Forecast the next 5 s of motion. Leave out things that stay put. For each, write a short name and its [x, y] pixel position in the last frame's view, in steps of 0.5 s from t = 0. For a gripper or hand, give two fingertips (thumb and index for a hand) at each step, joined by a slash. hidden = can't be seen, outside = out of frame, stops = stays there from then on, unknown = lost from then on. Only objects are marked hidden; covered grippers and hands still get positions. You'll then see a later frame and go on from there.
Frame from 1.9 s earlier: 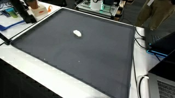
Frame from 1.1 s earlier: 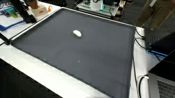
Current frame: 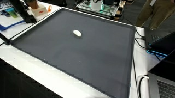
gripper: outside outside outside/[90, 1] [83, 2]/[92, 7] [82, 3]/[92, 8] [80, 7]/[88, 13] [80, 8]/[87, 14] [79, 12]/[86, 17] [82, 16]/[87, 21] [81, 14]/[86, 20] [80, 14]/[84, 20]

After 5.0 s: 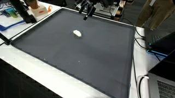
gripper: [80, 14]/[84, 20] [80, 16]/[85, 22] [76, 14]/[81, 20] [80, 18]/[86, 23] [78, 19]/[84, 25] [78, 19]/[83, 25] [76, 20]/[82, 24] [76, 20]/[82, 24] [75, 21]/[81, 26] [78, 25]/[85, 29] [77, 24]/[84, 28]

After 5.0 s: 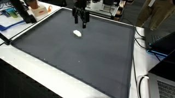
gripper: [77, 24]/[84, 28] [72, 21]/[80, 26] [70, 15]/[80, 20] [69, 19]/[79, 25] [68, 21]/[78, 27] [66, 26]/[76, 32] [66, 30]/[75, 36] [68, 29]/[77, 35] [68, 29]/[77, 35] [68, 19]/[79, 25] [70, 10]/[81, 15]

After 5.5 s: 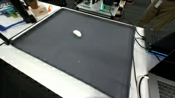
white plastic dough scraper: hidden hidden hidden hidden [97, 5] [95, 3] [93, 1] [92, 0] [91, 0] [90, 4] [86, 10]
human hand: outside outside outside outside [102, 5]/[98, 12] [104, 3]/[101, 10] [107, 1]/[103, 7] outside outside outside outside
gripper: outside/[93, 4] outside/[93, 2] outside outside outside outside outside outside outside [91, 3]/[92, 4] [87, 12]/[88, 12]

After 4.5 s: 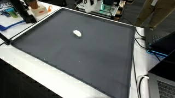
white plastic dough scraper: [90, 5] [86, 10] [82, 15] [80, 19] [78, 23] [78, 27] [78, 29] [78, 31] [78, 32] [78, 31] [78, 30]
gripper: [91, 4]/[92, 4] [87, 12]/[88, 12] [84, 15]/[85, 15] [82, 20]/[83, 20] [80, 24]/[80, 24] [79, 27]/[80, 28] [80, 29]/[80, 29] [80, 31]/[80, 31] stops

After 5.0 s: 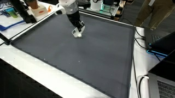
white plastic dough scraper: [78, 30] [81, 28] [80, 29] [83, 20] [86, 11] [87, 5] hidden hidden [153, 10] [169, 11] hidden
human hand: outside outside outside outside outside outside outside [114, 0]/[113, 1] [141, 9]/[140, 10] [170, 14]/[169, 15] outside
gripper: [80, 31]/[80, 31] [82, 29]/[82, 29] [81, 30]/[81, 30] [79, 27]/[79, 27] [83, 13]/[84, 13] [89, 4]/[89, 4] outside outside outside outside [80, 5]/[92, 7]

